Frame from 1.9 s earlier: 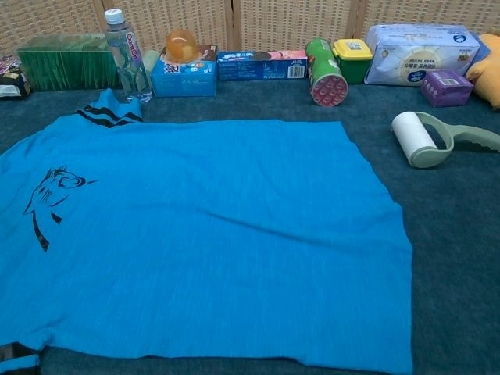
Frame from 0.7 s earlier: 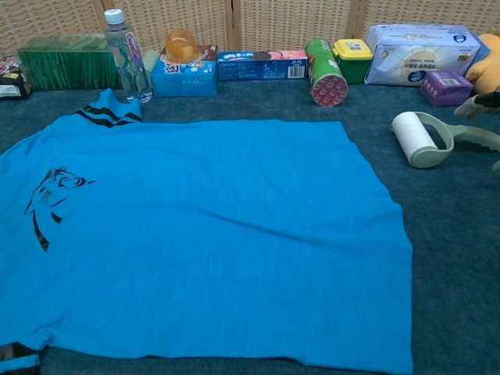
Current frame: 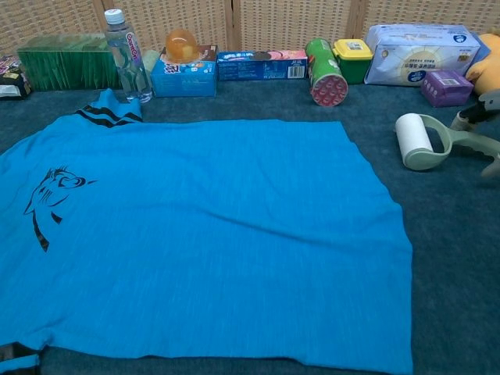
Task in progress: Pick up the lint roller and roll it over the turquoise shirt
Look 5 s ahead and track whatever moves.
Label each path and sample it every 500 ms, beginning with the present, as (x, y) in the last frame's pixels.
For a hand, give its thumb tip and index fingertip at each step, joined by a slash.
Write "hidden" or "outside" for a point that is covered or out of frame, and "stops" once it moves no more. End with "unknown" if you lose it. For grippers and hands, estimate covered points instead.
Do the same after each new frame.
green lint roller with white roll: (441, 142) (442, 144) (444, 134) (443, 132) (441, 138) (441, 138) (439, 136) (438, 133) (438, 132) (436, 134) (434, 130)
right robot hand: (482, 175)/(452, 129) (482, 172)/(462, 134) (483, 150)/(465, 141) (484, 137)/(465, 142) (482, 137)/(458, 133) (477, 136)/(460, 133) (476, 139)/(465, 142) (475, 148)/(465, 137) (477, 152)/(475, 129) (472, 151)/(481, 124) (466, 138)/(481, 119)

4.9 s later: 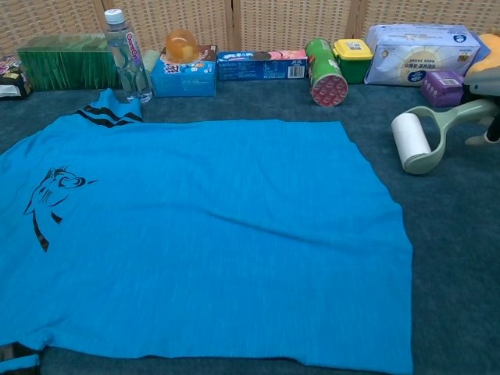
green lint roller with white roll: (434, 134) (434, 114) (431, 99) (411, 102) (374, 122) (353, 148) (339, 158) (312, 165) (280, 172) (252, 178) (231, 183)
right robot hand: (466, 142)/(482, 122) (468, 120)/(478, 107) (468, 101)/(470, 93) (452, 95)/(448, 89) (415, 108)/(411, 101) (395, 127)/(387, 121) (380, 138)/(370, 130) (355, 147)/(343, 138) (325, 156)/(312, 147) (300, 165)/(286, 154) (280, 171)/(266, 160)

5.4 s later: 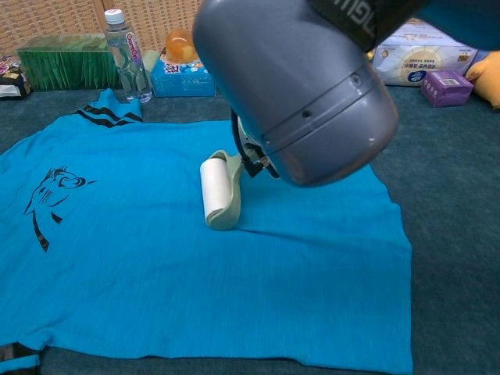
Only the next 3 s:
green lint roller with white roll: (225, 185) (285, 175) (354, 166) (385, 140) (395, 111) (431, 128) (433, 134)
right robot hand: (275, 175)/(261, 163) (335, 164)/(322, 155) (403, 156)/(391, 148) (431, 128)/(422, 121) (438, 102)/(431, 95) (482, 131)/(447, 104) (498, 122)/(454, 87)

